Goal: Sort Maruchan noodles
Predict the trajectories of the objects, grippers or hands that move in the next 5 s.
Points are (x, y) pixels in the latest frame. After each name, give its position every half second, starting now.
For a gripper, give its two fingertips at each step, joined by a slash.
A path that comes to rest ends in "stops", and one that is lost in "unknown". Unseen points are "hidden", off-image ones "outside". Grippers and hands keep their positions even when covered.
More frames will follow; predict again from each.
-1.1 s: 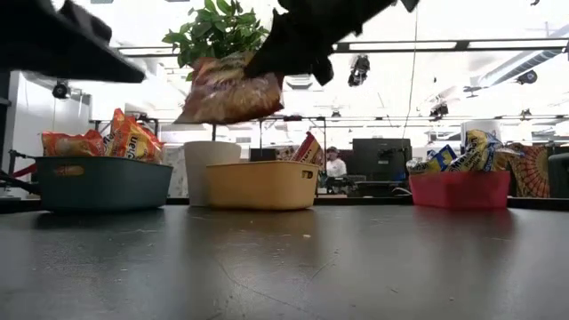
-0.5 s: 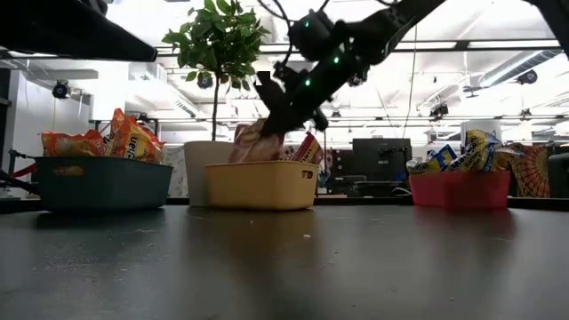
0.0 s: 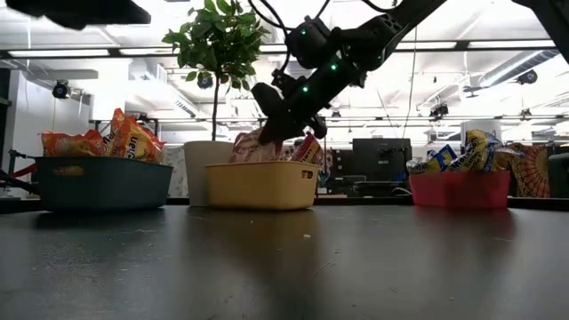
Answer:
red-brown Maruchan noodle packet: (256, 156) (266, 170) (267, 174) hidden hidden hidden hidden hidden hidden hidden hidden
left gripper: (150, 19)/(148, 17) outside outside outside (184, 17)/(181, 17) (167, 47)/(165, 45) (146, 56)/(144, 54) (145, 69)/(143, 67) (146, 72)/(144, 70) (147, 79)/(145, 77) (148, 86)/(147, 84)
right gripper: (260, 142)/(270, 143) (268, 139)/(284, 142) (260, 153)/(268, 153) (257, 121)/(263, 121) (293, 94)/(296, 94) (374, 77)/(376, 79) (422, 72)/(424, 75) (439, 55)/(441, 58) (440, 61)/(442, 64) (439, 67)/(440, 70) (437, 71)/(438, 74)

